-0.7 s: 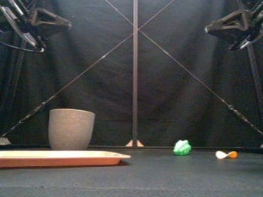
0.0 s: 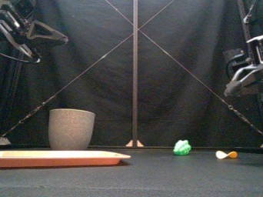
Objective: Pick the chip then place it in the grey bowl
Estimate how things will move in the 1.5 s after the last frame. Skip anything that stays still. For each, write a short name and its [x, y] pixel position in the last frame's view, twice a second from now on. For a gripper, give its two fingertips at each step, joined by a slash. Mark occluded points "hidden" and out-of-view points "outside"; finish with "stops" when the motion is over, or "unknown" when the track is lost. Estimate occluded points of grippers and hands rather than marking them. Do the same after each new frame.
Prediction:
left gripper: [67, 39]/[67, 42] [66, 45]/[65, 47] [65, 50]/[64, 52] [65, 52]/[63, 54]
right gripper: [225, 94]/[226, 95] [228, 120]/[239, 129] [218, 129]/[242, 149] [217, 141]/[243, 159]

